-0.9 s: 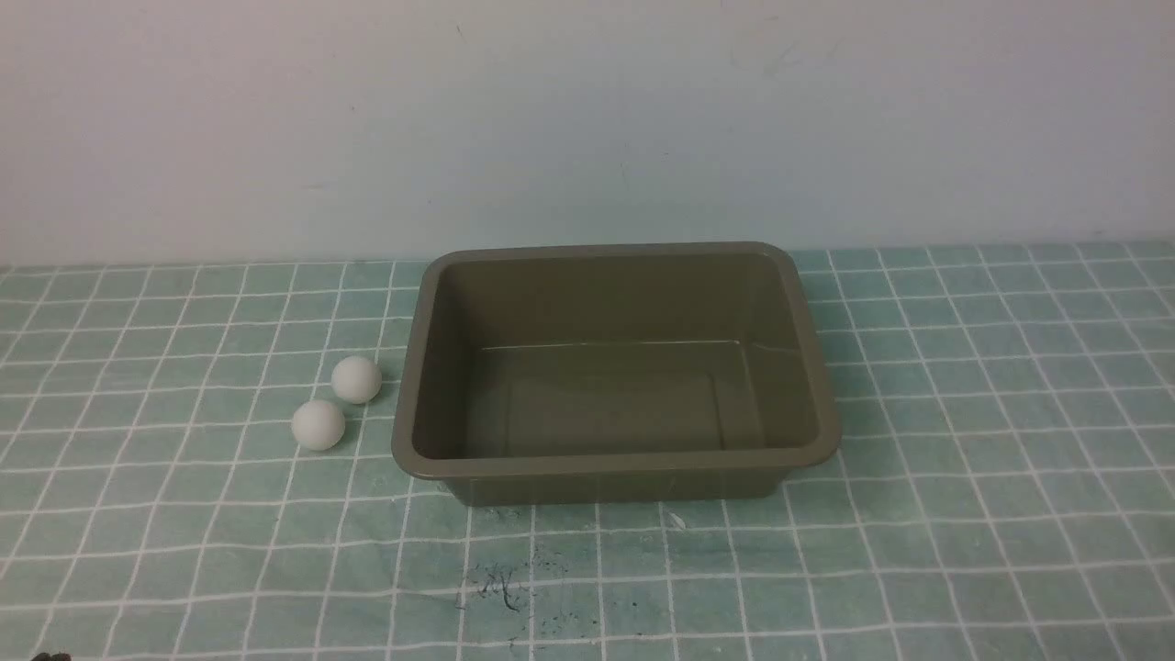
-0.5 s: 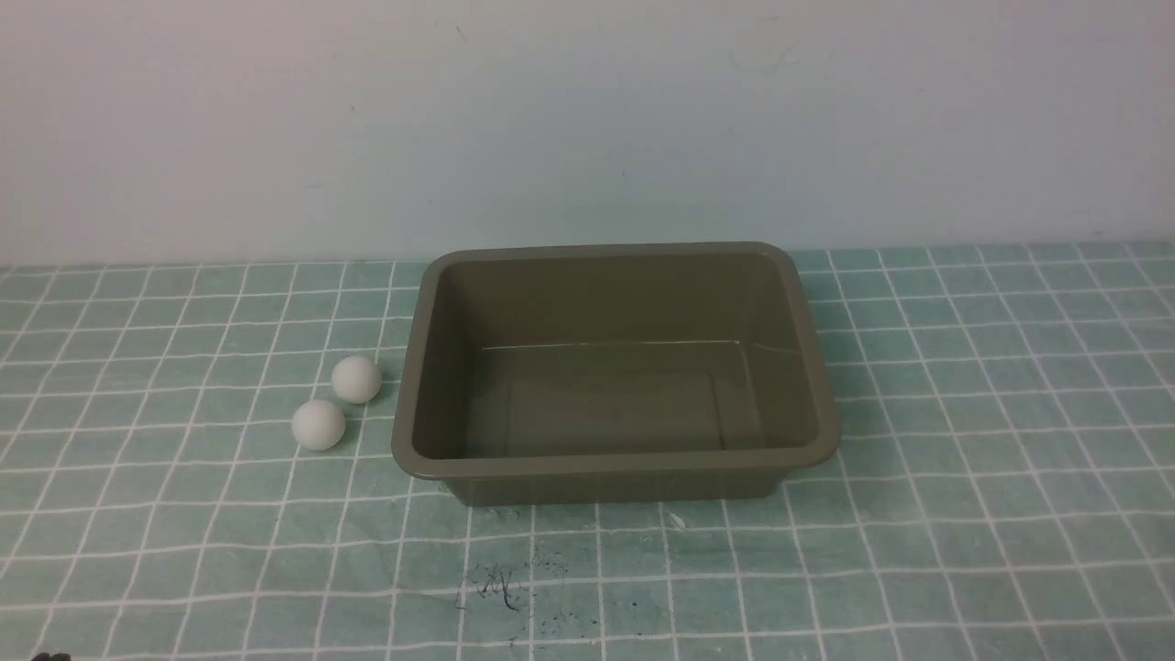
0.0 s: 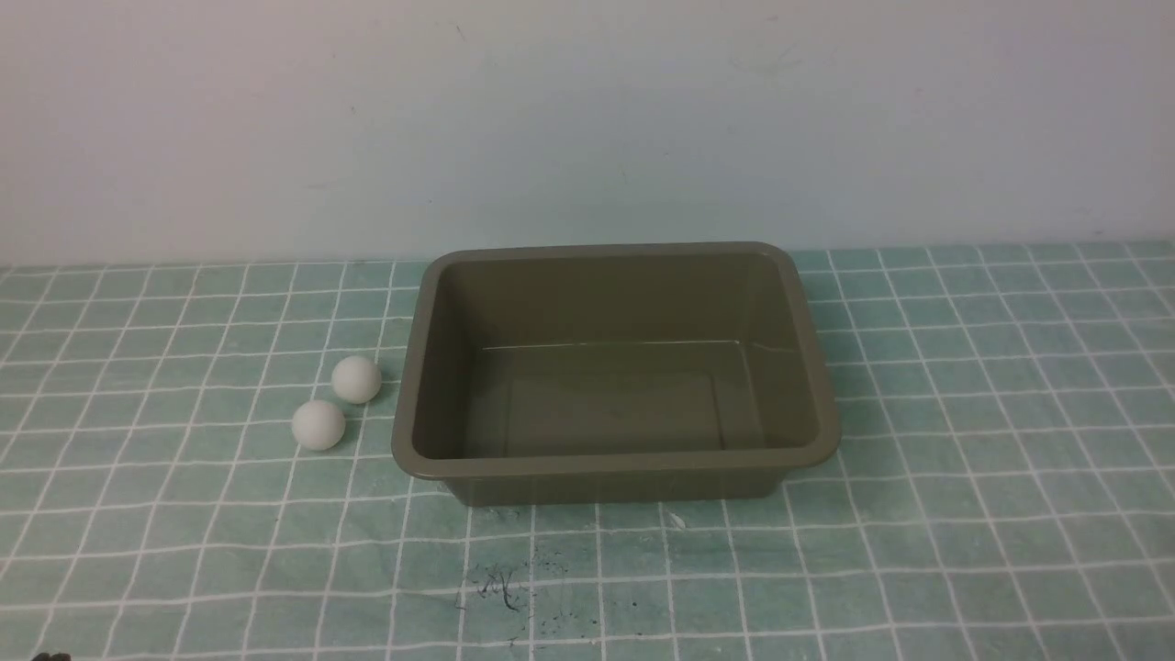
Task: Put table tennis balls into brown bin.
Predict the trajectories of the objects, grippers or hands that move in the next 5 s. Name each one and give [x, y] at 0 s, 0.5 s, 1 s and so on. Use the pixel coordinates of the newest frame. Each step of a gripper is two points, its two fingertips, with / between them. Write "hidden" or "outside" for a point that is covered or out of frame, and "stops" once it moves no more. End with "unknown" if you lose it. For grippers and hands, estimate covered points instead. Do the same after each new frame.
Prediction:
white table tennis ball: [318, 424] [318, 424] [318, 424] [318, 424] [317, 424] [313, 425] [323, 378] [387, 360] [479, 468] stops
white table tennis ball: [356, 380] [356, 380] [356, 380] [356, 380] [356, 380] [356, 380] [356, 380] [356, 380] [356, 380] [356, 380] [399, 333]
robot's left gripper: outside [47, 604]/[47, 604] outside [246, 415]/[246, 415] [266, 355]/[276, 357] [283, 401]/[354, 408] [271, 414]/[314, 420] [434, 310]/[478, 316] [268, 270]/[276, 271] [295, 361]/[343, 363] [326, 388]/[364, 390]

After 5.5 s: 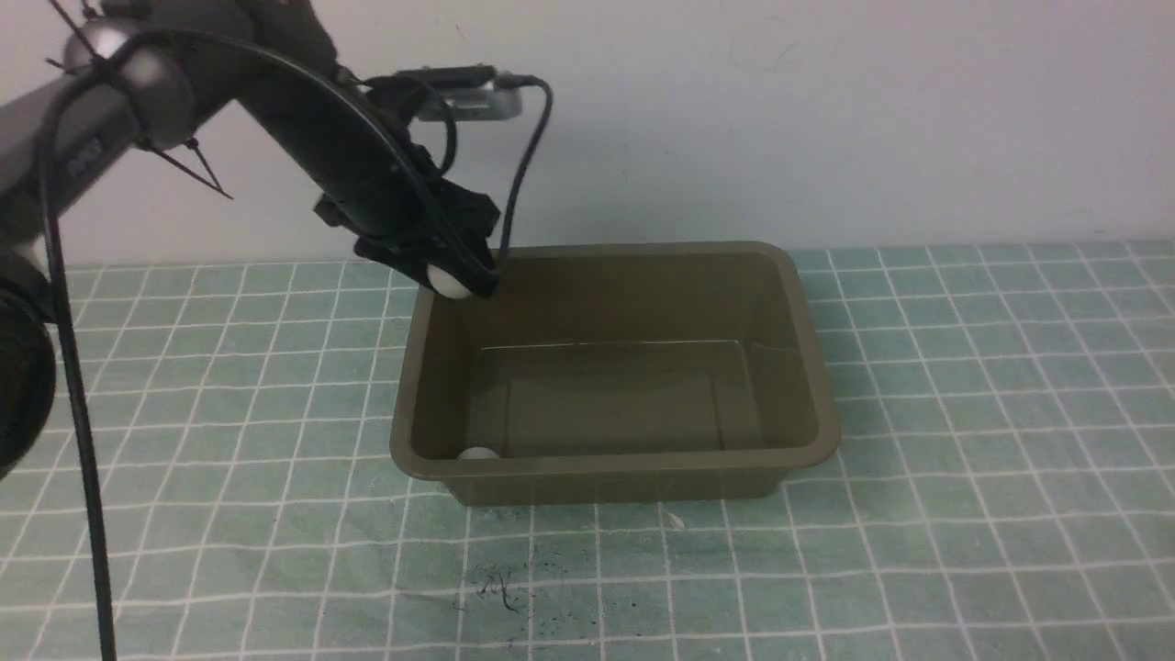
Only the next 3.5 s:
white table tennis ball: [453, 274] [589, 426] [658, 452] [697, 458] [684, 460] [648, 457] [624, 457] [615, 457]
robot's left gripper: [454, 284]/[492, 288] [496, 273]/[541, 275] [332, 210]/[332, 210] [180, 427]/[180, 427] outside [42, 647]/[42, 647] outside outside

